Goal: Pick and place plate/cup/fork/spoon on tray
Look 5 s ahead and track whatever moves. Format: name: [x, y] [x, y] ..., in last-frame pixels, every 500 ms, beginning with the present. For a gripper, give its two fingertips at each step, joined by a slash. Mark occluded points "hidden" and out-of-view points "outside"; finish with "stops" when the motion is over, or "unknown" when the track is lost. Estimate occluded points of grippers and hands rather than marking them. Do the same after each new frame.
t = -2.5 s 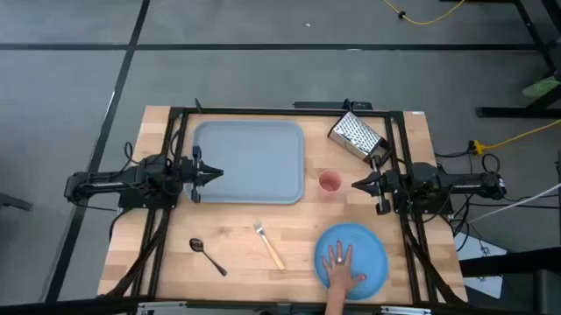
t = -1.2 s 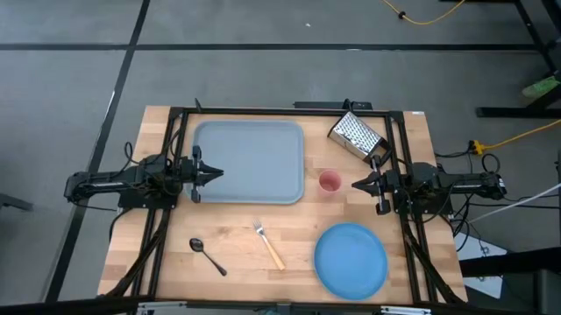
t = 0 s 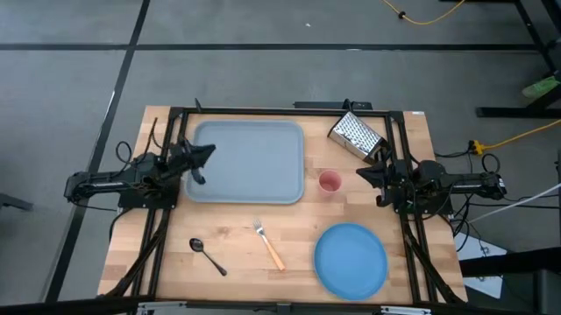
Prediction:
pink cup: [330, 183] [330, 183] [330, 183] [330, 183] [330, 183] [330, 183] [330, 183] [330, 183] [330, 183] [307, 151] [284, 120]
robot's left gripper: [214, 145]/[215, 146] [222, 160]/[222, 161] [222, 163]/[222, 165] [221, 160]/[221, 161] stops
robot's right gripper: [357, 171]/[357, 170] [397, 170]/[397, 168] [378, 160]/[378, 158] [351, 146]/[352, 145] [338, 170]/[338, 169] [336, 173]/[336, 172] [341, 174]/[344, 166] [336, 188]/[338, 177] [332, 196]/[332, 185] [327, 189]/[327, 185] [294, 133]/[294, 133]

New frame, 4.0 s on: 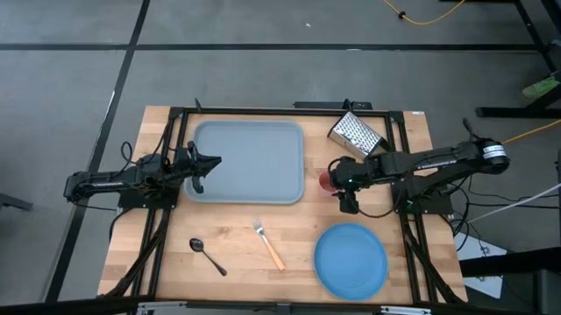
pink cup: [330, 183] [307, 151] [284, 120] [261, 88] hidden [286, 132] stops
robot's right gripper: [332, 196]/[332, 185] [327, 189]/[327, 185] [294, 133]/[294, 133] [261, 99]/[261, 99] [278, 128]/[278, 128] [280, 137]/[280, 136] stops

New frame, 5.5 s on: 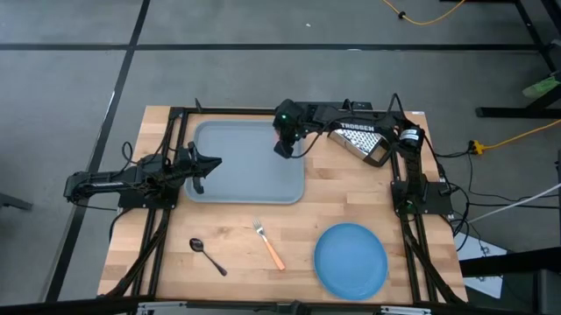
blue plate: [351, 261] [351, 261] [351, 261] [351, 261] [351, 261] [351, 261] [350, 262] [350, 262] [338, 253] [310, 229] [281, 206]
robot's right gripper: [280, 138]/[281, 136] [280, 138]/[281, 136] [278, 140]/[281, 135] [292, 184]/[294, 179] [314, 197]/[316, 192] [346, 218]/[348, 214] [352, 223]/[354, 219] [353, 229]/[355, 225] [345, 232]/[346, 229] [332, 220]/[332, 220] [302, 181]/[302, 181]

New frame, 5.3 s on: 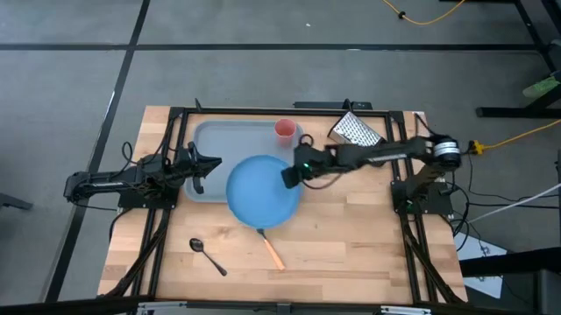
blue plate: [264, 192] [252, 178] [241, 164] [241, 166] [240, 167] [239, 167] [237, 167] [235, 168] stops
robot's right gripper: [290, 174]/[290, 174] [272, 159]/[273, 159] [267, 149]/[267, 149] [265, 150]/[266, 150] [265, 151]/[266, 150] [263, 150]/[264, 150] [260, 149]/[262, 148] [257, 147]/[259, 146] [257, 159]/[260, 157] [269, 191]/[271, 188] [296, 186]/[299, 183]

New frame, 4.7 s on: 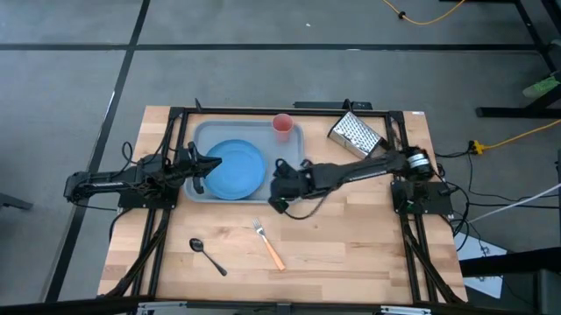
robot's left gripper: [221, 159]/[222, 161] [221, 159]/[222, 161] [221, 159]/[222, 161] [221, 159]/[222, 161] [210, 157]/[210, 159] [218, 185]/[217, 187] [247, 216]/[246, 217] [232, 246]/[232, 247] [256, 243]/[256, 244] [266, 246]/[266, 247] [277, 255]/[277, 256]
robot's right gripper: [282, 186]/[284, 183] [308, 185]/[310, 182] [332, 184]/[332, 181] [332, 188]/[332, 185] stops

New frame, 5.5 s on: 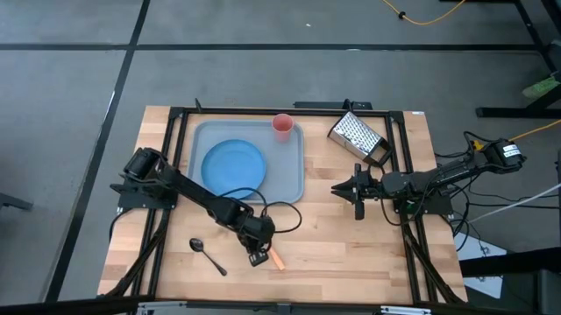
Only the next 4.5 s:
fork with wooden handle: [269, 245] [269, 245] [269, 245] [270, 245] [273, 244] [274, 243] [274, 243] [277, 242] [284, 240] [284, 240]
robot's left gripper: [261, 250]/[261, 250] [270, 237]/[270, 237] [263, 240]/[263, 240] [263, 240]/[263, 240] [275, 233]/[275, 233] [269, 241]/[269, 241] [273, 236]/[273, 236] [275, 243]/[275, 243] [286, 243]/[286, 243] [281, 239]/[281, 239]

